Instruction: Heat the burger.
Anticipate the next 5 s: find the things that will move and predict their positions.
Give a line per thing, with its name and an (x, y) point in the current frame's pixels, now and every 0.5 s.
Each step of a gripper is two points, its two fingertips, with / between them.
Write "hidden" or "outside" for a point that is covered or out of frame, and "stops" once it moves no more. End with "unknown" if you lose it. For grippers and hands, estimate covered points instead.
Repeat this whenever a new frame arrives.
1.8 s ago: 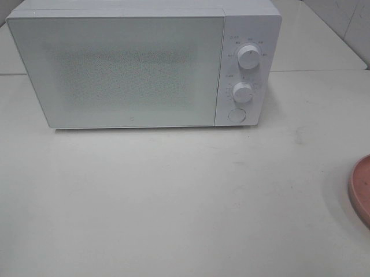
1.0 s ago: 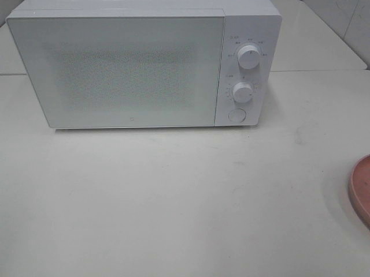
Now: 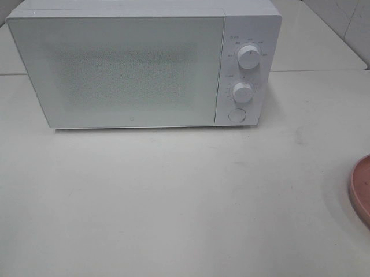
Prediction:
black robot gripper: outside outside outside (349, 63)/(369, 68) (323, 87)/(369, 89) (297, 105)/(360, 104) (268, 121)/(335, 120) (249, 129)/(318, 128) (248, 131)/(312, 131) (256, 133)/(296, 135) (263, 135)/(279, 139)

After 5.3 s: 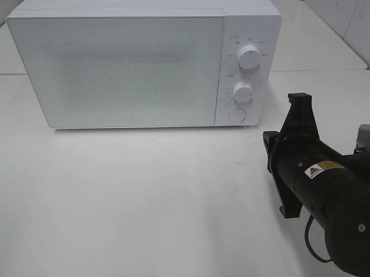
white microwave door: (123, 72) (123, 72) (123, 72) (123, 72) (123, 72) (122, 73) (122, 75) (121, 77) (99, 106) (70, 128) (64, 132)
black robot gripper: (268, 136)/(269, 141) (267, 132)/(268, 137) (251, 122)/(253, 127) (238, 117)/(239, 122) (236, 114)/(236, 119) stops

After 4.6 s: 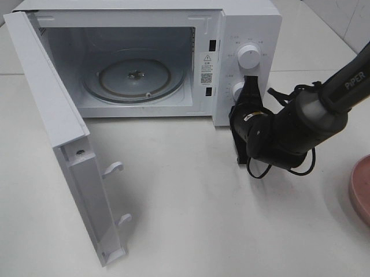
black robot gripper: (235, 111)/(235, 116) (234, 115)/(234, 119) (233, 118)/(234, 123) (229, 138)/(231, 142) (261, 155)/(264, 159) (295, 175)/(299, 177) (328, 196)/(334, 196) (333, 208)/(350, 204) (332, 218)/(361, 208) (339, 222)/(367, 210) (357, 218)/(366, 211)

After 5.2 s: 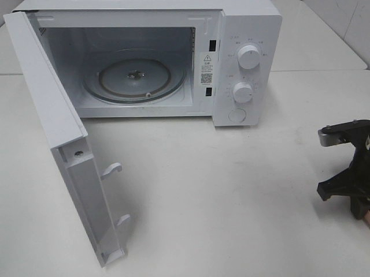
pink plate: (369, 193) hidden hidden hidden hidden (355, 157) (319, 159) (296, 157) (272, 156) (241, 155) (224, 142)
burger: hidden hidden hidden hidden hidden (355, 130) (318, 129) (287, 124) (257, 120) (220, 119) (202, 108)
black robot gripper: (358, 218)/(365, 212) (365, 212)/(368, 206) (368, 206)/(368, 200) (363, 198)/(365, 190) (358, 190)/(361, 181) (347, 189)/(350, 179) (325, 197)/(327, 186) (311, 196)/(313, 185) (298, 195)/(299, 184) (277, 192)/(279, 180) (265, 174)/(267, 163)

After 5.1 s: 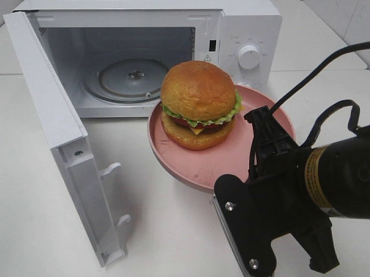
pink plate: (221, 139) (218, 142) (215, 145) (195, 151) (196, 138) (178, 130) (158, 120) (144, 110) (138, 96) (135, 90) (132, 86)
burger: (199, 105) (195, 112) (191, 118) (170, 125) (174, 109) (158, 104) (141, 96) (128, 88) (124, 76) (120, 70) (116, 67)
black robot gripper: (264, 170)/(265, 159) (265, 169)/(267, 159) (267, 168)/(268, 158) (253, 172)/(254, 162) (251, 157)/(252, 146) (229, 147)/(230, 138) (200, 134)/(202, 126) (177, 122)/(178, 114) (163, 108)/(164, 100) (155, 101)/(156, 94) (148, 97)/(150, 90)

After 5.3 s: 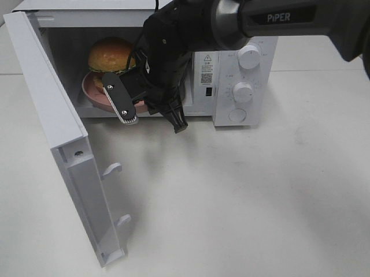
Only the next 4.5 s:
pink plate: (129, 83) (133, 69) (136, 65) (136, 67) (136, 70) stops
burger: (113, 65) (119, 50) (124, 47) (125, 50) (125, 52) stops
black robot gripper: (145, 94)/(146, 87) (142, 79)/(143, 73) (145, 74)/(146, 68) (154, 89)/(151, 66) (164, 104)/(157, 64) (178, 118)/(172, 67) (199, 126)/(203, 74) (233, 137)/(251, 87) (287, 152)/(315, 101) (339, 171)/(354, 122)

